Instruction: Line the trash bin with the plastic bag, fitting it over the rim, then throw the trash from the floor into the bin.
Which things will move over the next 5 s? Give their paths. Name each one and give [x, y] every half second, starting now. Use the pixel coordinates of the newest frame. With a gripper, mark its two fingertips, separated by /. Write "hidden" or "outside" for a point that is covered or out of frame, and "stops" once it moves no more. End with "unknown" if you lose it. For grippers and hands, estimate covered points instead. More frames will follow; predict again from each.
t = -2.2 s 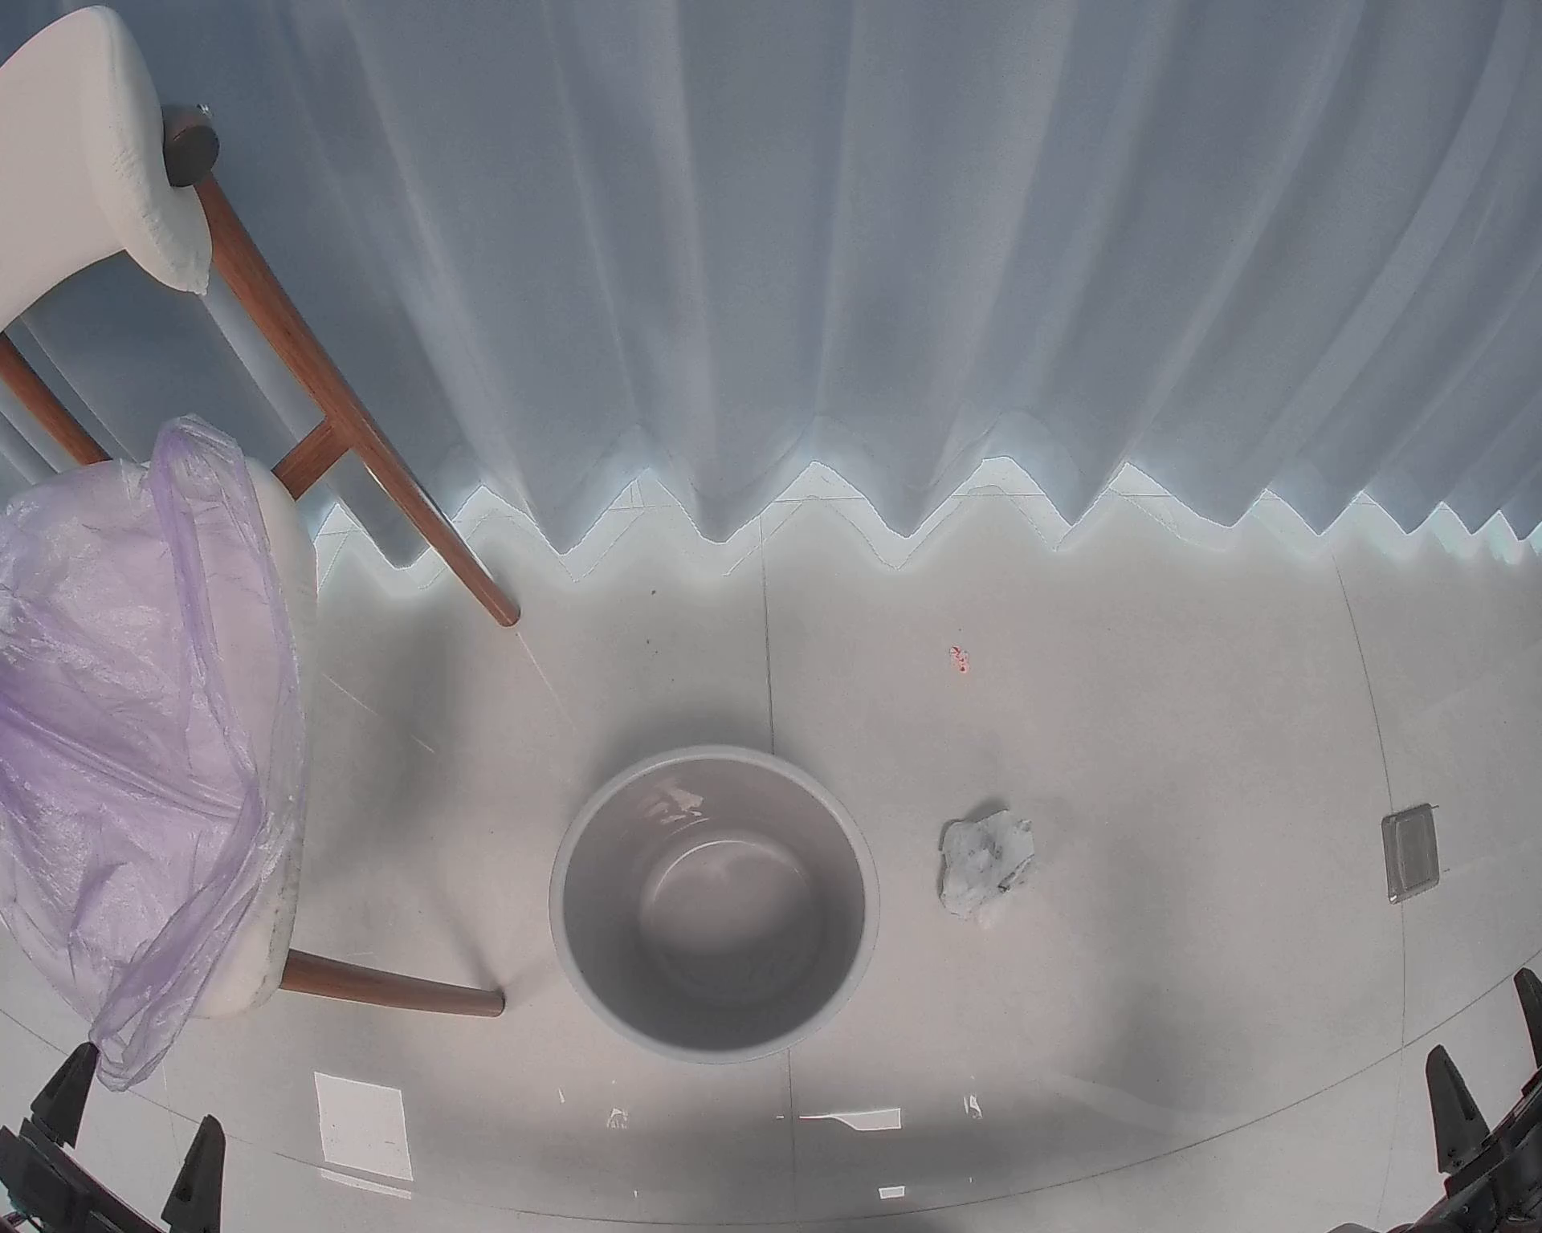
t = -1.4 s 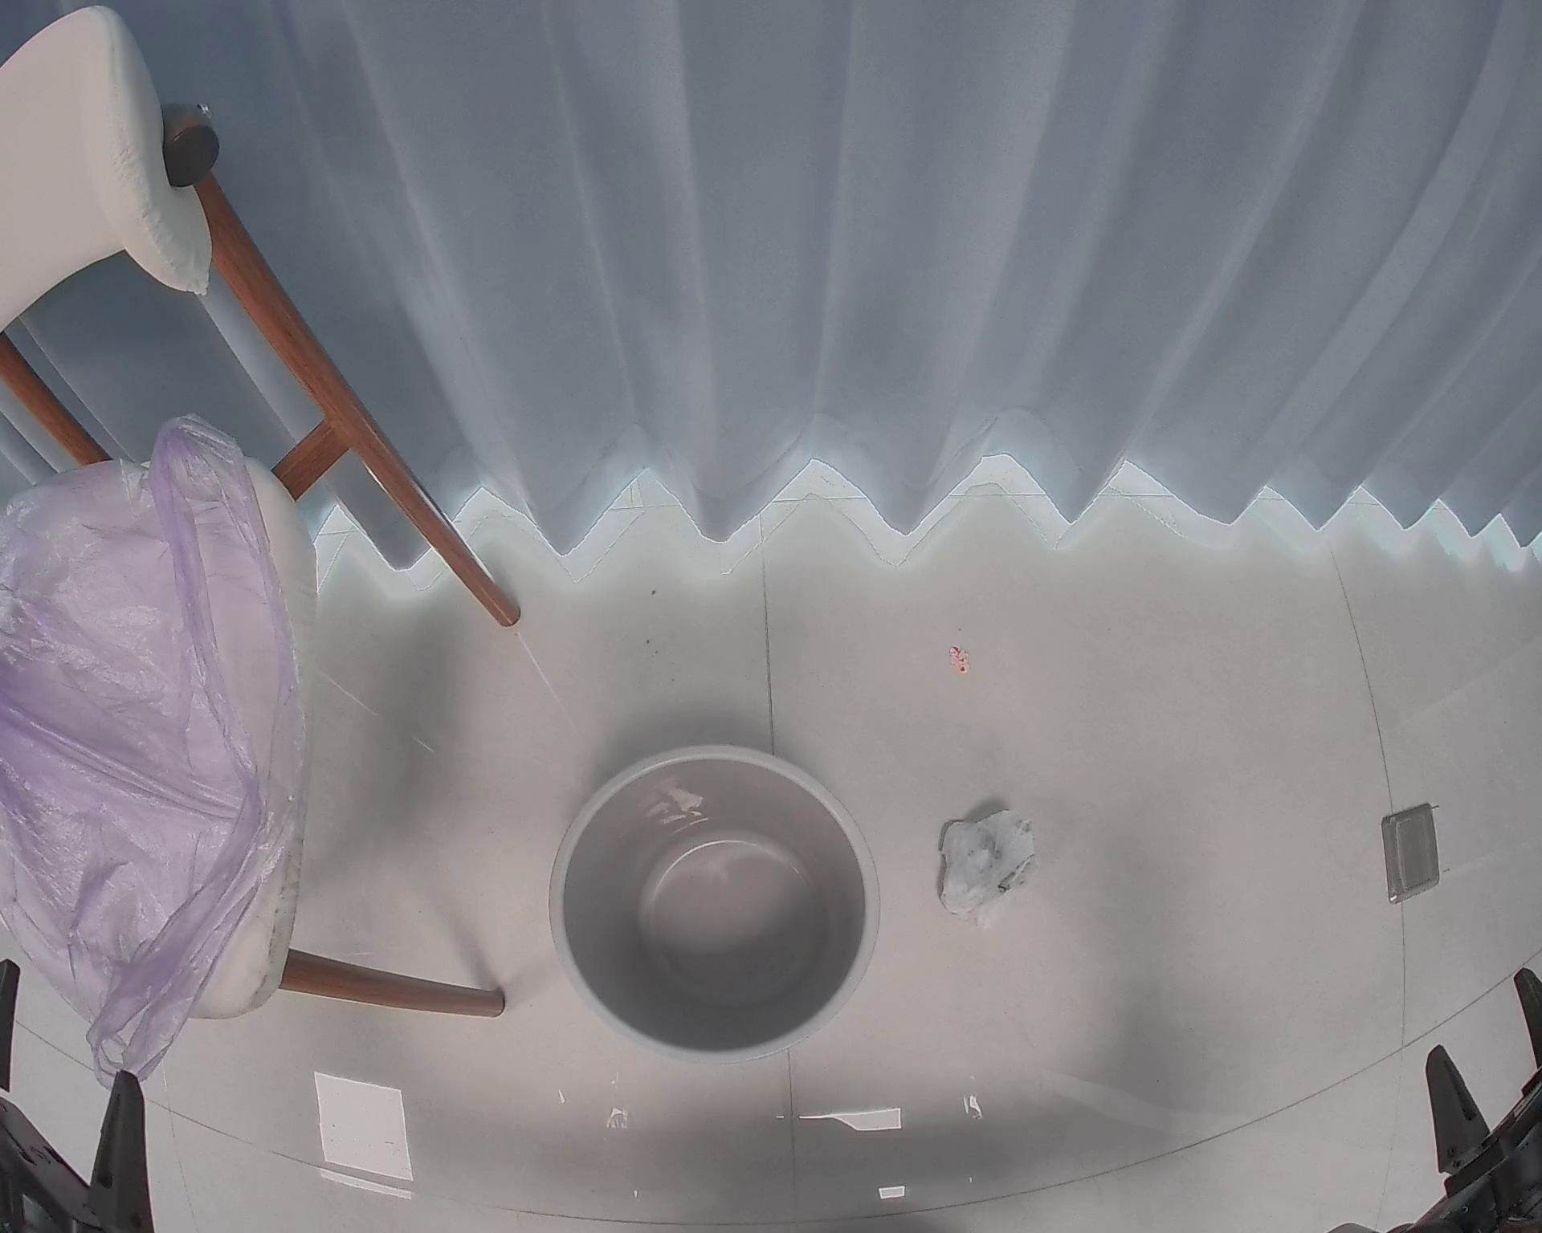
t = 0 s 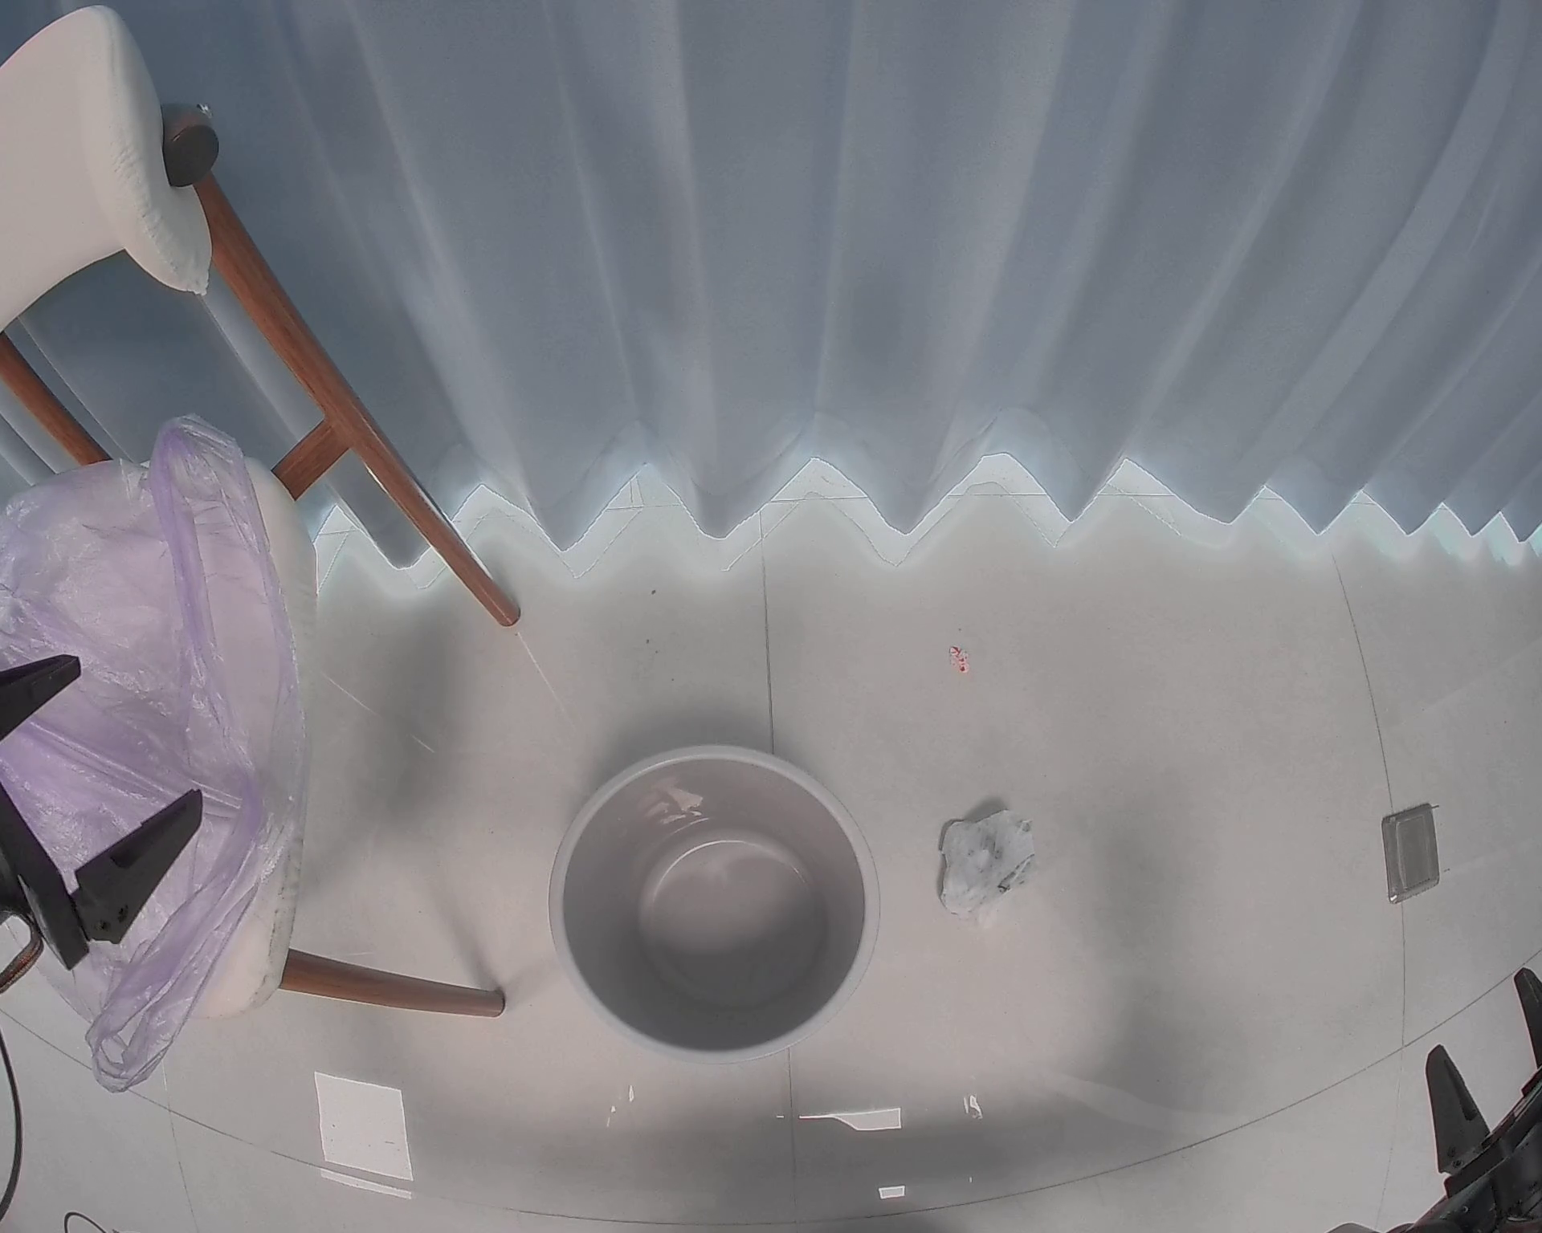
purple plastic bag: [130, 734] [130, 734] [130, 734] [130, 734] [130, 734] [130, 734] [131, 729] [138, 728] [161, 732] [197, 737] [231, 742]
robot's left gripper: [81, 668]/[196, 798] [132, 675]/[251, 835] [174, 684]/[283, 845] [179, 715]/[284, 870] [212, 730]/[316, 893] [207, 769]/[307, 923] [246, 854]/[251, 861] [230, 837]/[236, 844] [265, 841]/[271, 847] [324, 806]/[330, 812] [318, 729]/[321, 733]

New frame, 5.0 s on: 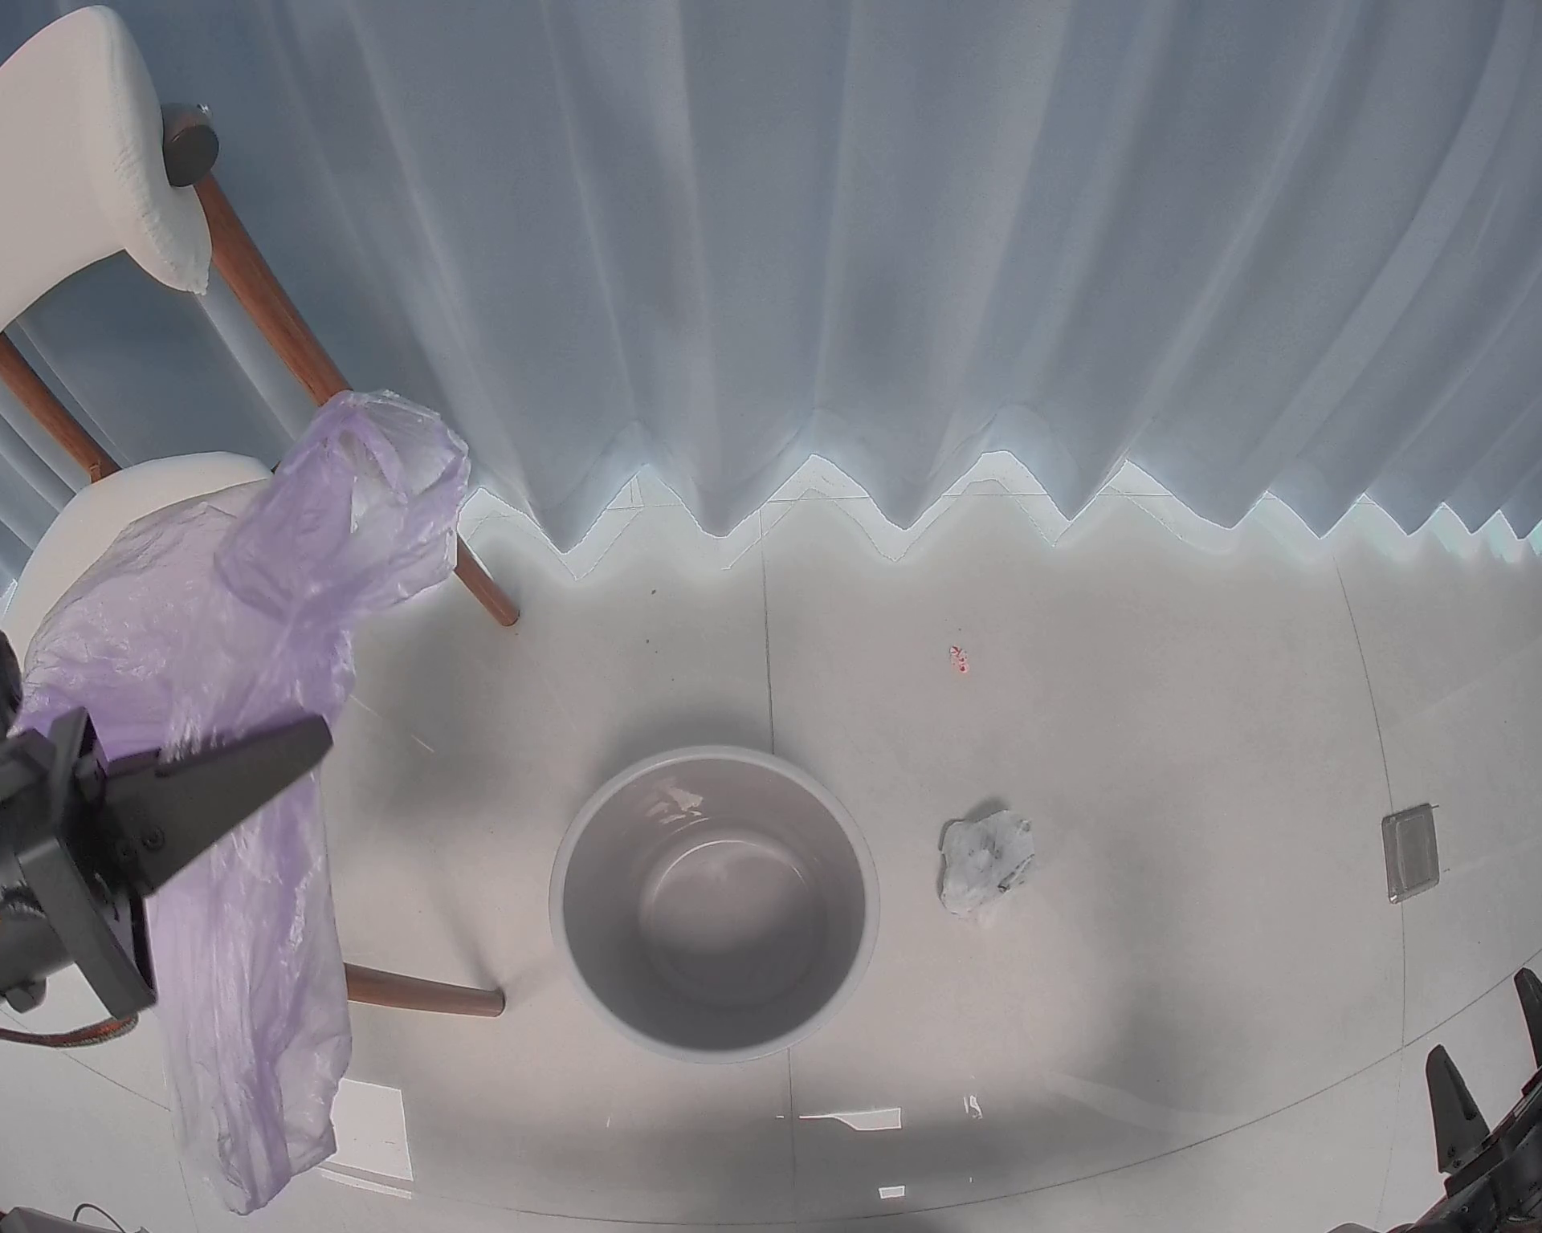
purple plastic bag: [231, 742] [287, 751] [373, 827] [441, 923] [501, 1022] [561, 1103] [718, 1216] [696, 1049] [675, 881] [622, 872] [569, 862]
robot's left gripper: [318, 729]/[321, 733] [399, 785]/[401, 792] [453, 1036]/[451, 1050] outside outside outside outside [426, 1155]/[416, 1173] [427, 927]/[420, 940] [418, 894]/[413, 906] [541, 971]/[541, 983]

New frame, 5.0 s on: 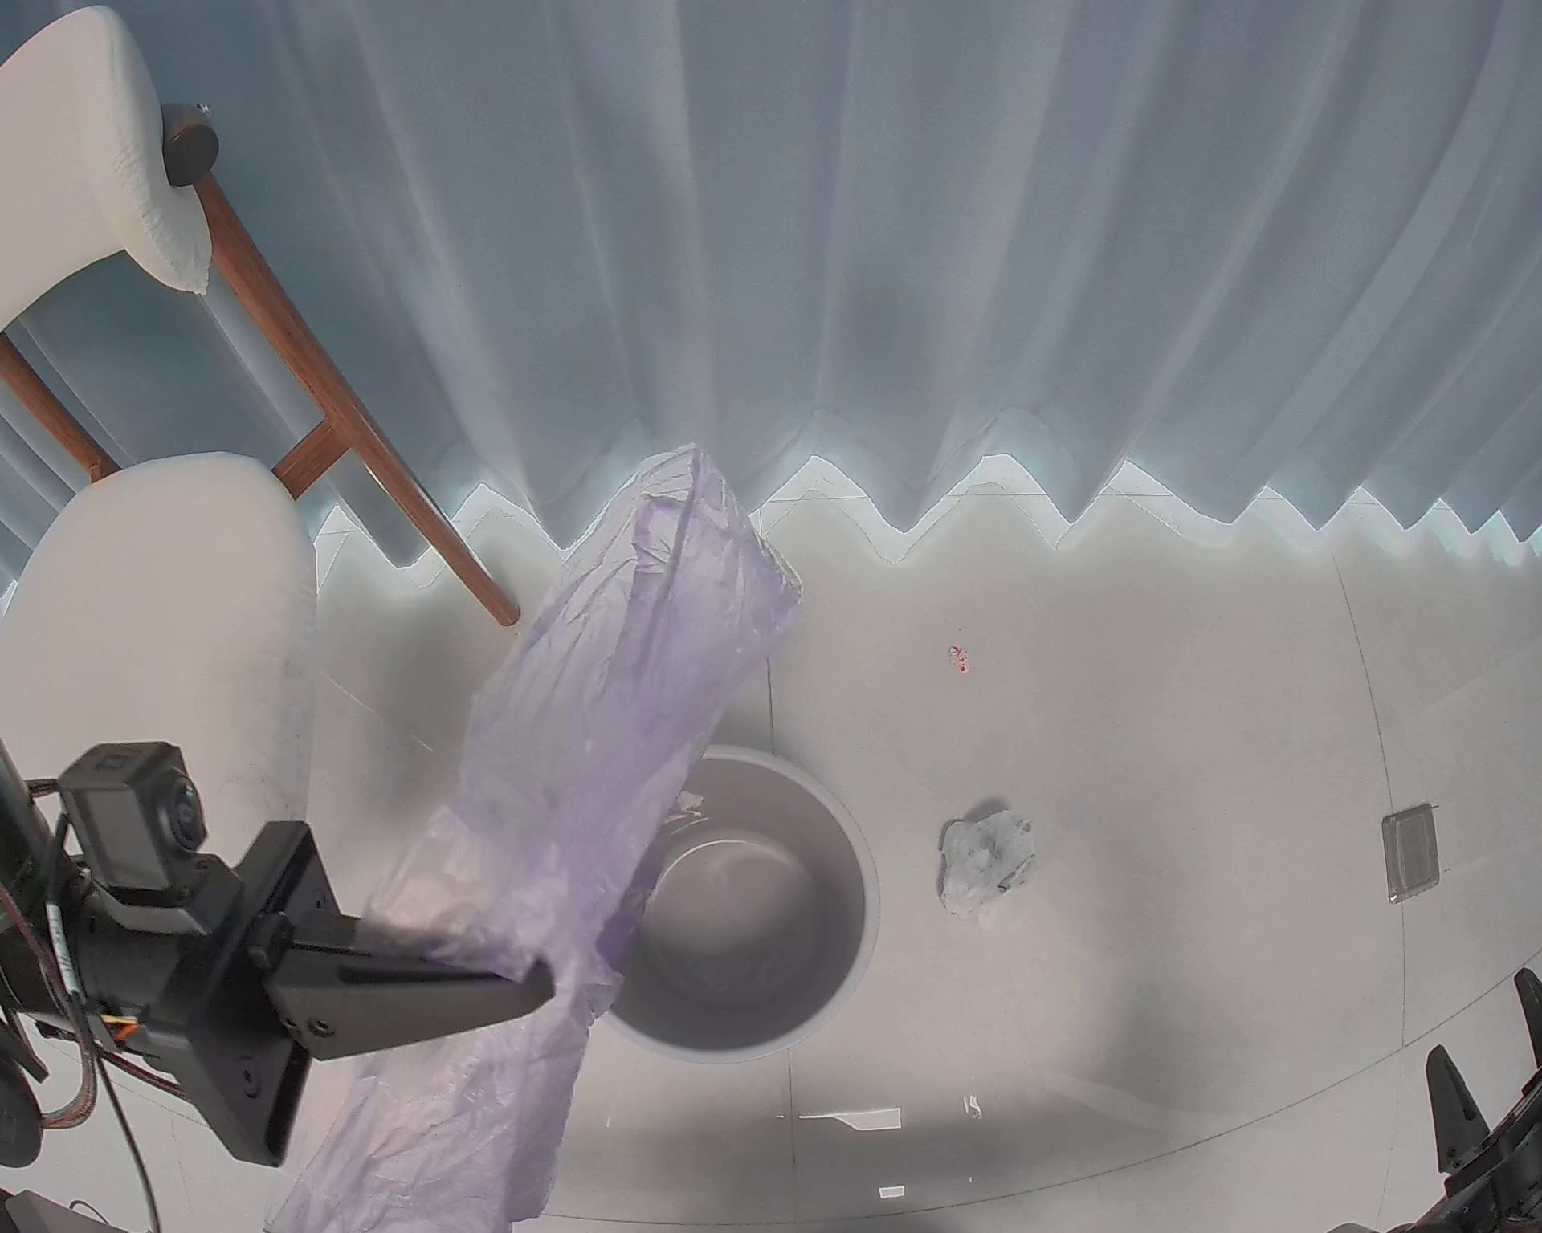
purple plastic bag: [569, 862] [665, 863] [700, 920] [677, 916] [645, 894] [612, 872] [640, 868] [669, 865] [665, 858] [672, 858] [681, 860]
robot's left gripper: [541, 971]/[541, 983] [643, 1077]/[643, 1090] [655, 1068]/[654, 1082] [614, 824]/[616, 833] [567, 702]/[569, 709] [612, 873]/[615, 881] [692, 1029]/[695, 1038] [696, 965]/[701, 973] [684, 903]/[690, 911] [713, 928]/[719, 936] [722, 924]/[727, 931]
robot's right gripper: [1431, 1060]/[1512, 984] [1431, 1060]/[1512, 984] [1431, 1060]/[1512, 984] [1431, 1060]/[1512, 984] [1431, 1060]/[1512, 984] [1431, 1060]/[1512, 984] [1431, 1060]/[1512, 984] [1431, 1060]/[1512, 984] [1468, 1028]/[1485, 1012] [1490, 1007]/[1494, 1002] [1510, 929]/[1513, 925]

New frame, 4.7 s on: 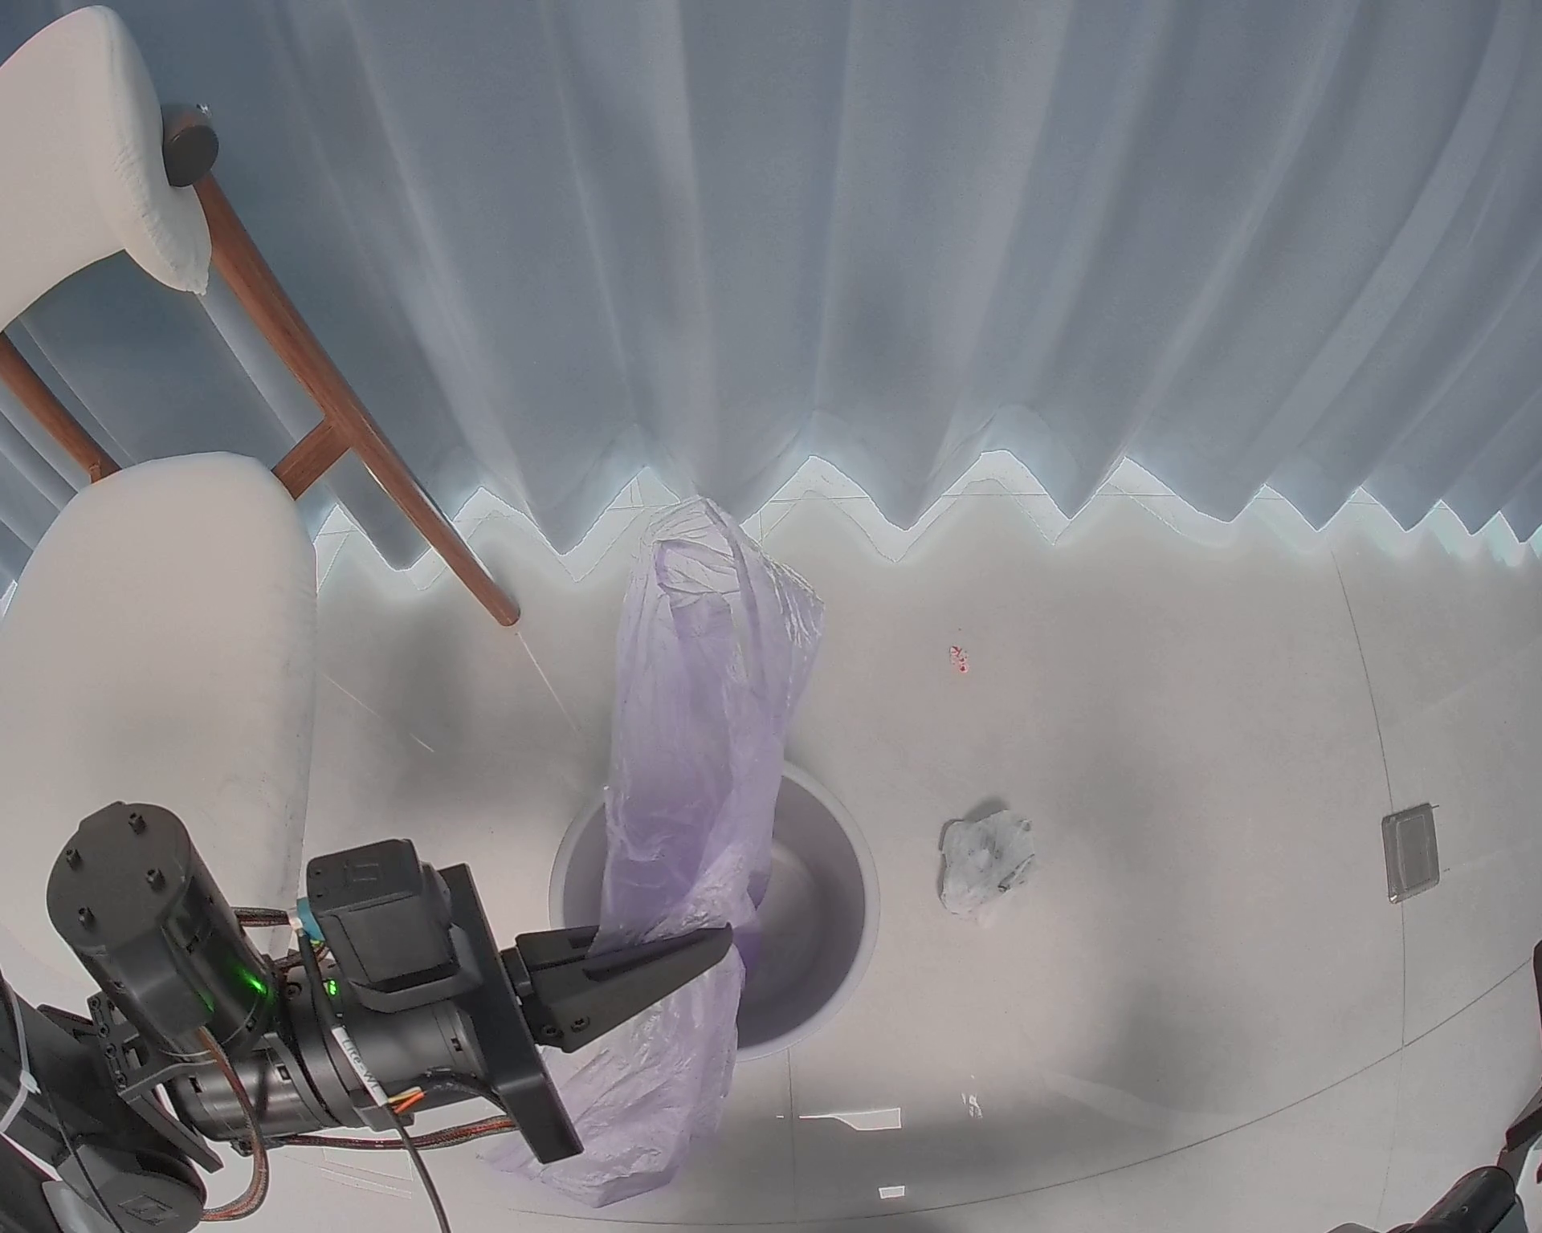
purple plastic bag: [679, 860] [682, 860] [674, 852] [669, 846] [675, 850] [682, 853] [686, 854] [689, 853] [691, 808] [711, 751] [727, 755]
robot's left gripper: [718, 929]/[724, 937] [723, 921]/[729, 929] [715, 894]/[721, 902] [703, 861]/[710, 868] [709, 864]/[716, 871] [727, 892]/[734, 899] [732, 900]/[739, 907] [736, 904]/[743, 911] [727, 894]/[734, 901] [727, 908]/[734, 915] [726, 939]/[732, 946]
robot's right gripper: [1537, 952]/[1540, 948] [1470, 921]/[1472, 918] [1374, 900]/[1375, 896] [1192, 1217]/[1190, 1211] outside outside outside [653, 1220]/[658, 1217] [645, 1040]/[650, 1039] [628, 891]/[633, 891] [642, 908]/[646, 908]

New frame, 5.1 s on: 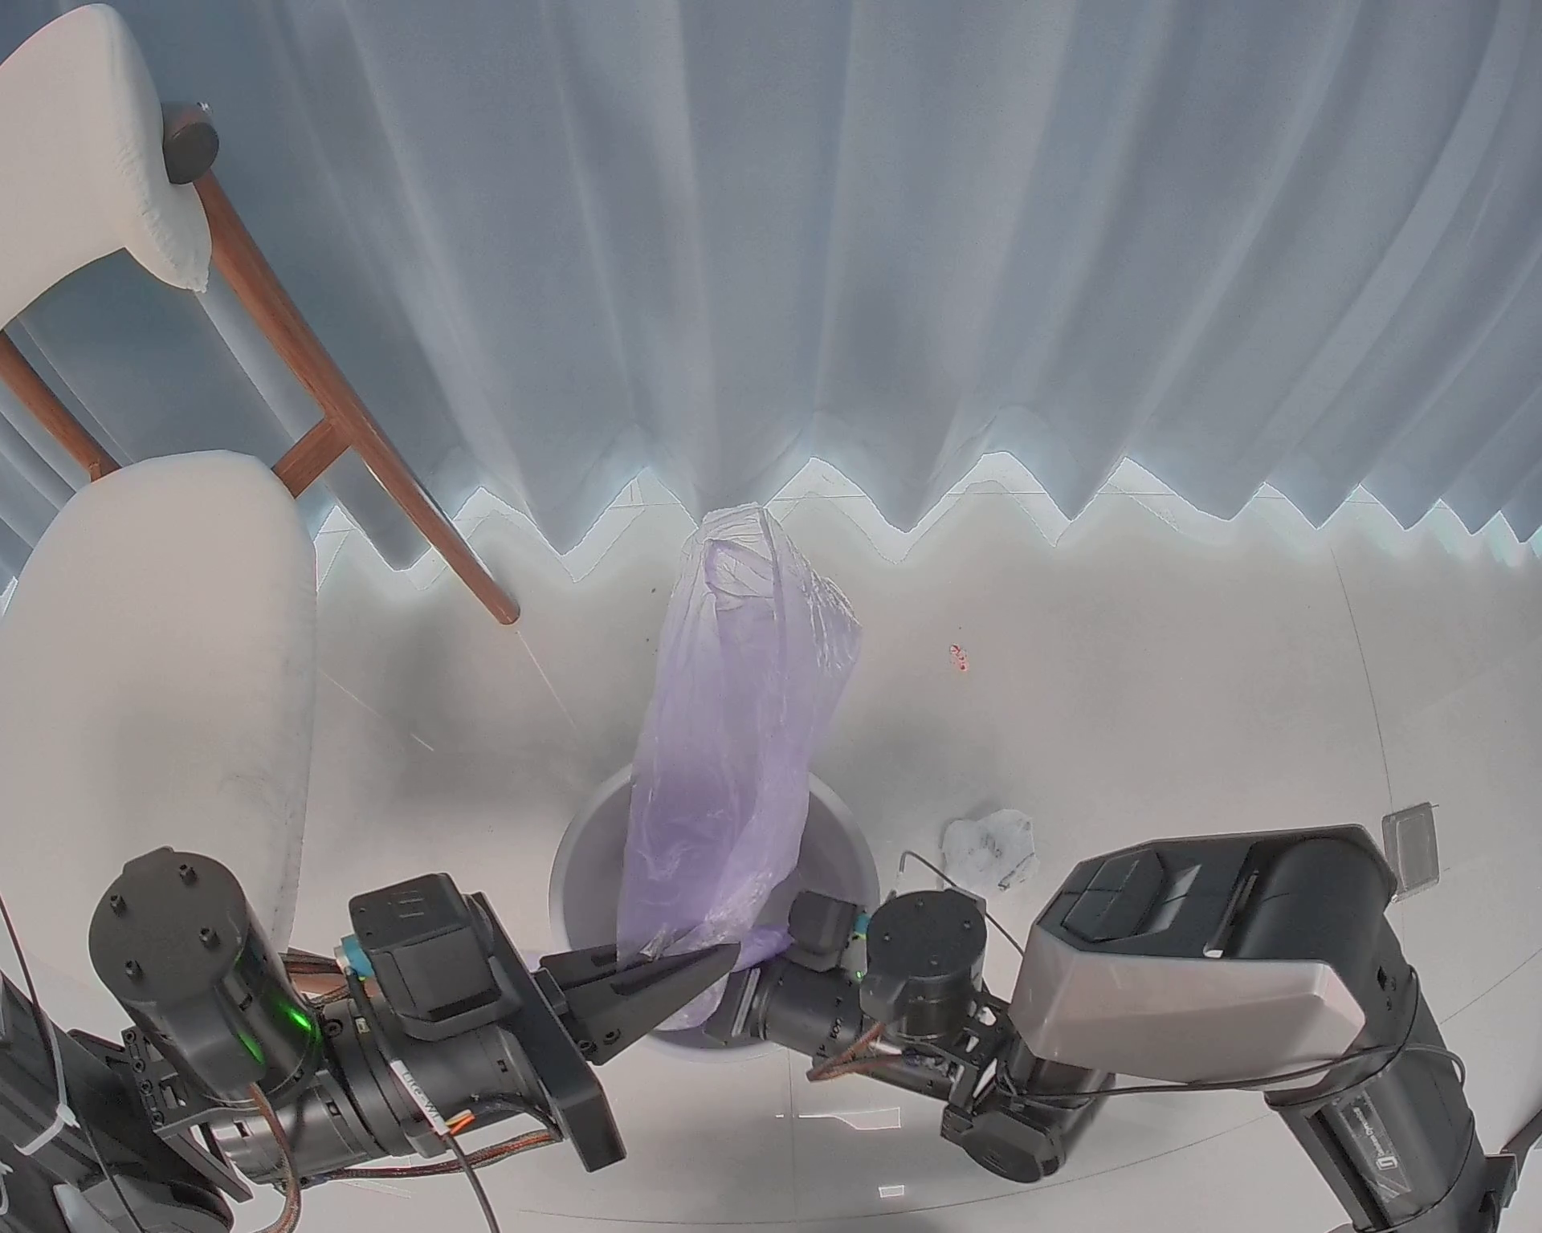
purple plastic bag: [730, 759] [732, 797] [755, 843] [798, 912] [851, 961] [860, 986] [841, 1025] [795, 948] [749, 872] [747, 881] [752, 867]
robot's left gripper: [725, 940]/[732, 947] [720, 943]/[727, 949] [719, 1076]/[724, 1084] [736, 1179]/[739, 1188] [762, 1225]/outside [756, 1202]/[759, 1211] [752, 1165]/[756, 1173] [728, 1003]/[734, 1009] [672, 873]/[678, 877] [678, 891]/[684, 895] [680, 859]/[686, 862]
robot's right gripper: [651, 948]/[656, 948] [763, 1136]/[768, 1134] [932, 987]/[936, 986] [943, 763]/[946, 764] [928, 730]/[932, 732] [846, 775]/[851, 776] [726, 857]/[732, 857] [825, 713]/[830, 715] [944, 547]/[948, 550] [917, 678]/[921, 679] [855, 907]/[860, 906]

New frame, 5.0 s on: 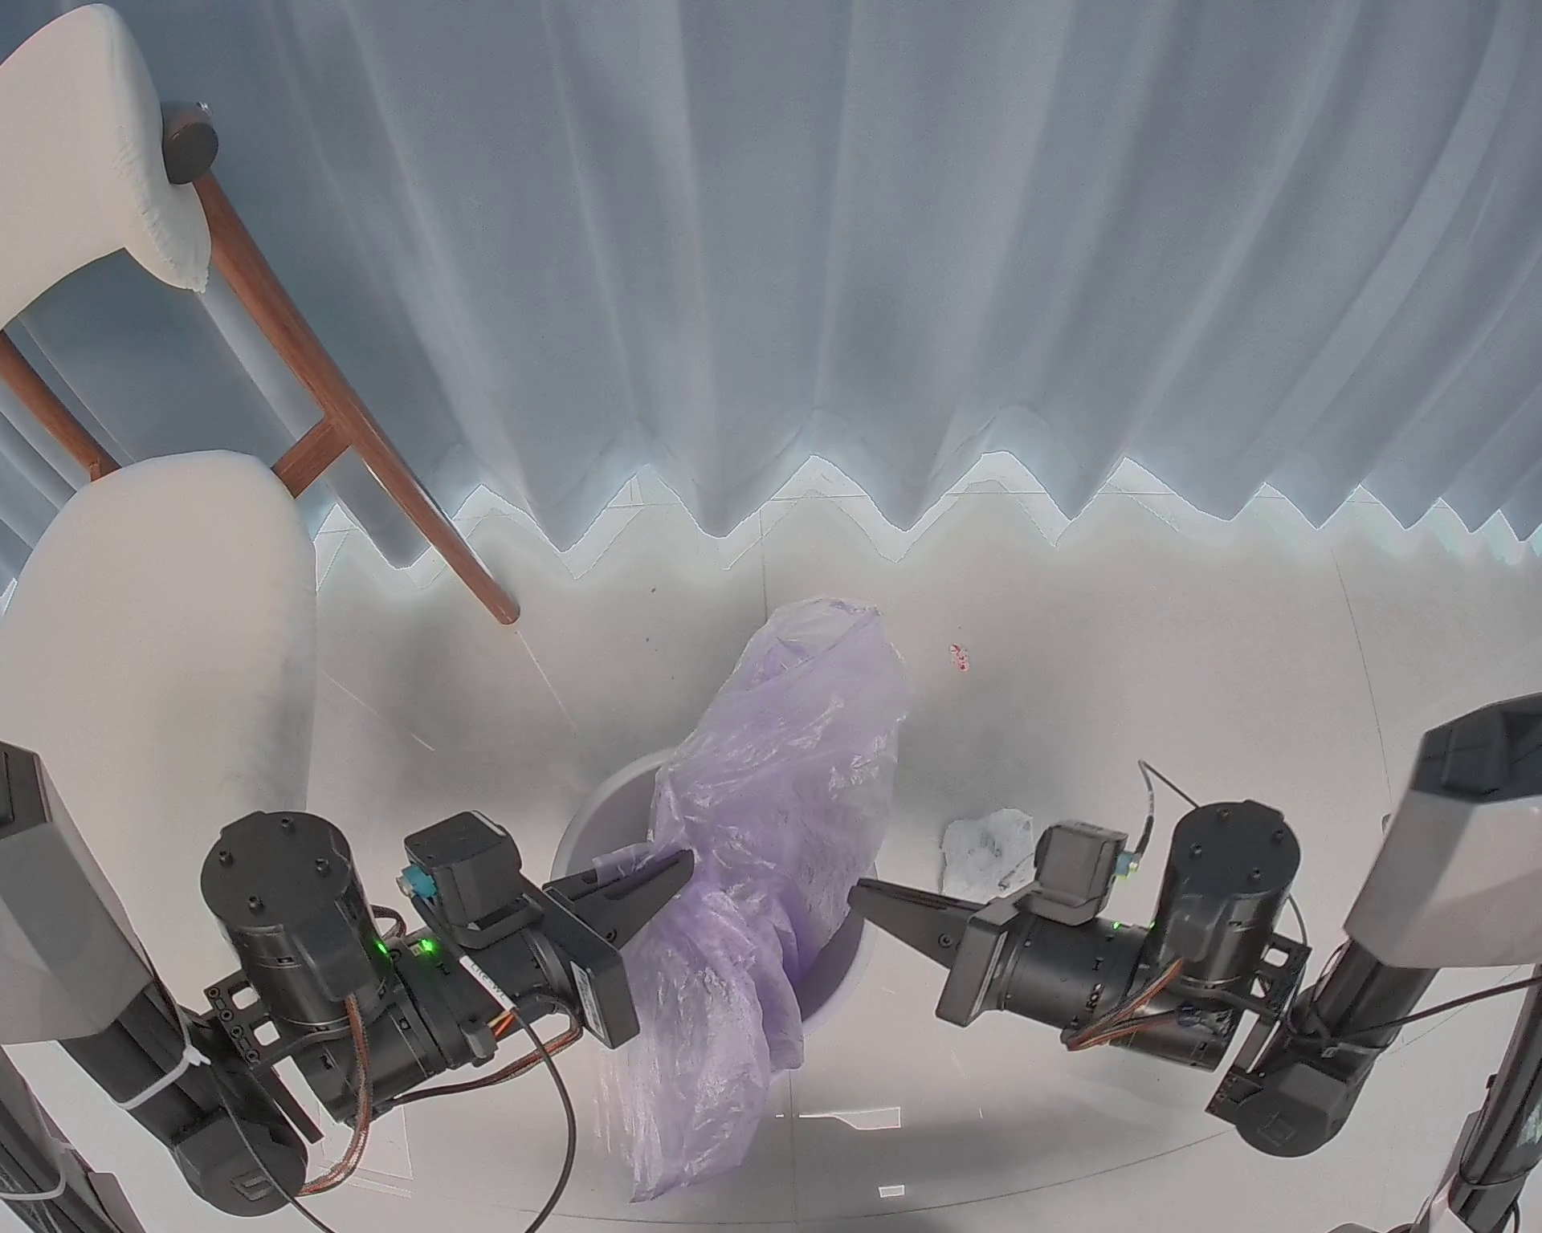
purple plastic bag: [752, 867] [744, 860] [747, 830] [749, 801] [744, 824] [739, 862] [742, 893] [760, 916] [770, 923] [766, 905] [763, 888]
robot's left gripper: [680, 859]/[686, 862] [684, 830]/[691, 833] [701, 847]/[707, 851] [700, 881]/[707, 885] [682, 912]/[689, 916] [650, 948]/[656, 952] [657, 1002]/[663, 1007] [699, 1078]/[704, 1083] [707, 1095]/[712, 1100] [700, 1024]/[706, 1030] [679, 926]/[685, 932]
robot's right gripper: [855, 907]/[860, 906] [766, 1087]/[771, 1084] [695, 1007]/[701, 1006] [735, 862]/[741, 863] [708, 971]/[714, 971] [706, 1086]/[712, 1084] [760, 981]/[856, 968] [859, 816]/[952, 862] [839, 900]/[941, 929] [831, 956]/[937, 974] [856, 939]/[962, 957]

